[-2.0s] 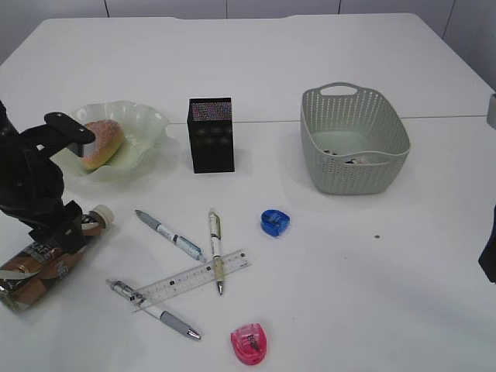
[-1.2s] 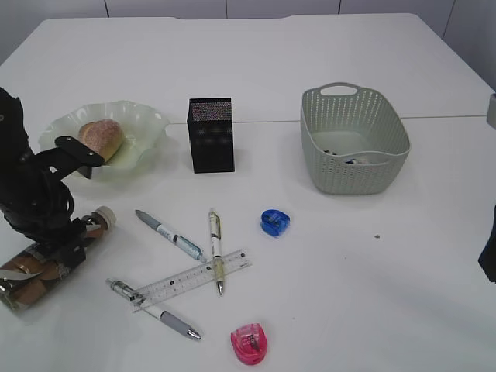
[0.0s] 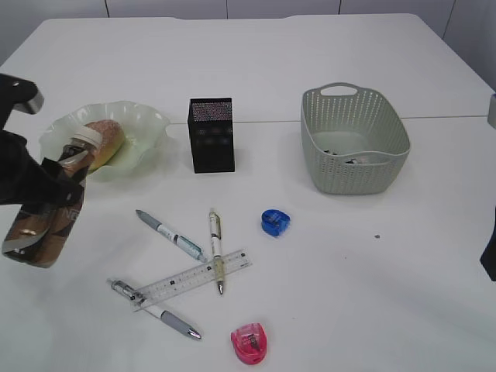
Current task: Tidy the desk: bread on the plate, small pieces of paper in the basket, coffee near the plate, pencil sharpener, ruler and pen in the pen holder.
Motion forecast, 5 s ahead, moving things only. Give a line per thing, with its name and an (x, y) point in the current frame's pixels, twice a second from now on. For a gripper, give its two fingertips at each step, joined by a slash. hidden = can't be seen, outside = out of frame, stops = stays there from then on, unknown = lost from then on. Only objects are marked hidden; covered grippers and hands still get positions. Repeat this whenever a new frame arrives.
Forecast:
brown coffee bottle: (54, 201) (30, 167) (54, 160) (80, 188) (94, 193) (92, 190) (95, 189) (94, 191) (90, 199) (88, 203) (88, 203)
robot's left gripper: (50, 184)/(76, 192) (13, 158)/(44, 164) (36, 142)/(66, 147) (66, 180)/(92, 185) (89, 193)/(113, 198) (80, 191)/(103, 195) (87, 192)/(110, 197) (83, 192)/(110, 198) (74, 195)/(110, 206) (58, 161)/(98, 175) (16, 109)/(63, 122)
robot's right gripper: (493, 271)/outside (493, 271)/outside (493, 271)/outside (490, 266)/outside (487, 263)/outside (486, 261)/outside (486, 261)/outside (487, 260)/outside (488, 260)/outside (488, 259)/outside (484, 253)/outside

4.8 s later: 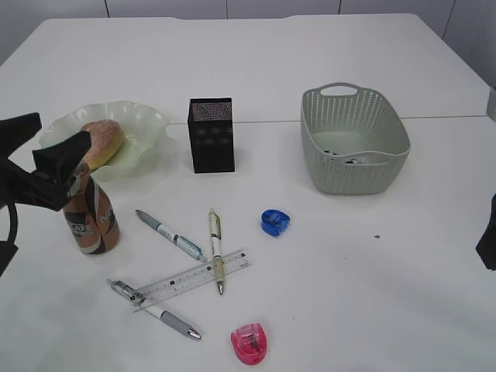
robot's left gripper: (43, 126)/(87, 142) outside/(12, 117) outside outside outside outside outside stops
robot's right gripper: (488, 259)/outside (478, 248)/outside (463, 246)/outside (452, 247)/outside (437, 197)/(483, 198) (371, 154)/(415, 157) (260, 154)/(299, 152) (247, 185)/(281, 180) (257, 211)/(289, 203) (263, 219)/(294, 211) (262, 222)/(293, 215)

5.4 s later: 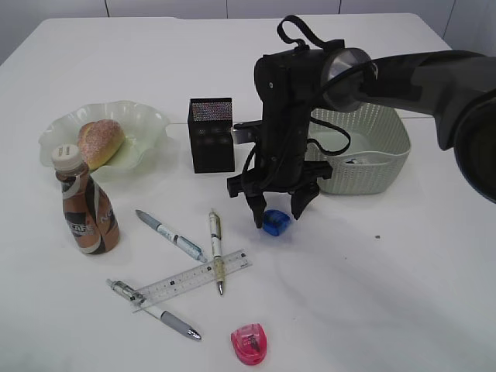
blue pencil sharpener: (275, 222) (277, 222) (277, 222) (256, 168) (237, 120) (233, 110) (228, 98) (220, 92) (212, 101) (211, 110) hidden
robot's right gripper: (259, 223)/(290, 217) (260, 229)/(290, 223) (263, 229)/(286, 224) (235, 159)/(258, 157) (226, 122)/(249, 121) (229, 98)/(249, 99) (219, 100)/(236, 101) (208, 93)/(223, 94) (206, 91)/(221, 91) (204, 91)/(222, 91) (226, 110)/(249, 110)

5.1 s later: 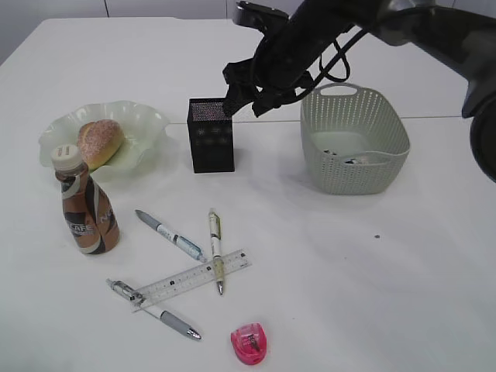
pink pencil sharpener: (249, 343) (249, 343) (249, 343) (249, 343) (249, 343) (249, 343) (249, 343) (249, 343) (252, 332) (263, 265) (274, 197)
robot's right gripper: (227, 112)/(251, 112) (223, 105)/(252, 104) (238, 150)/(270, 144) (246, 251)/(280, 234) (230, 360)/(269, 335) (220, 335)/(259, 315) (225, 345)/(263, 325) (231, 348)/(269, 331) (231, 356)/(265, 342) (234, 350)/(259, 338) (260, 216)/(283, 213)

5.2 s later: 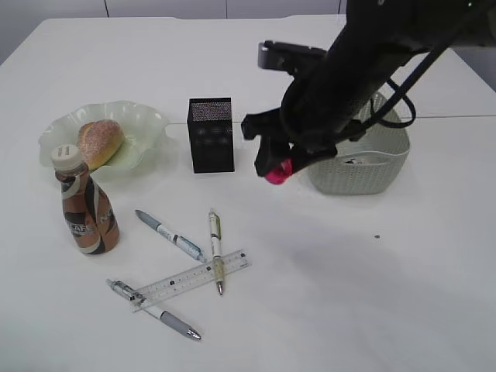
pink pencil sharpener: (278, 170) (252, 141) (226, 112) (220, 101) (219, 95) (219, 90) (217, 93) hidden hidden hidden hidden
robot's right gripper: (260, 168)/(282, 167) (231, 104)/(249, 108) (212, 101)/(228, 104) (207, 88)/(221, 93) (214, 76)/(228, 81) (211, 82)/(225, 88) (210, 84)/(223, 90) (206, 84)/(223, 91) (210, 89)/(228, 98) (221, 118)/(243, 115) (209, 195)/(225, 177)

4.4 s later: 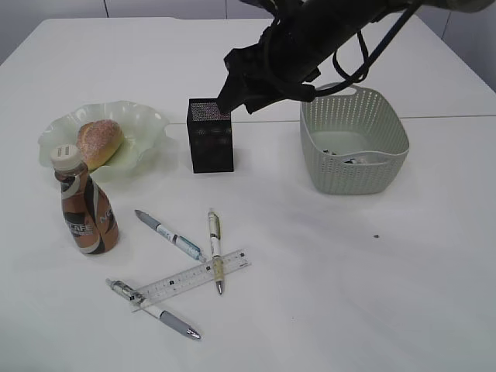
clear plastic ruler: (191, 281) (191, 281) (191, 281) (191, 281) (191, 281) (192, 283) (194, 286) (196, 285) (198, 283) (208, 211) (219, 126)
grey and white pen: (154, 309) (154, 309) (154, 309) (154, 309) (154, 309) (154, 310) (153, 311) (156, 308) (162, 302) (160, 300) (158, 300)
robot's right gripper: (222, 110)/(244, 110) (209, 187)/(227, 171) (205, 221)/(205, 196) (186, 272)/(182, 246) (189, 286)/(184, 260) (185, 284)/(181, 259) (193, 296)/(187, 271) (200, 299)/(193, 274) (199, 296)/(195, 278) (188, 274)/(184, 258) (213, 147)/(214, 133)

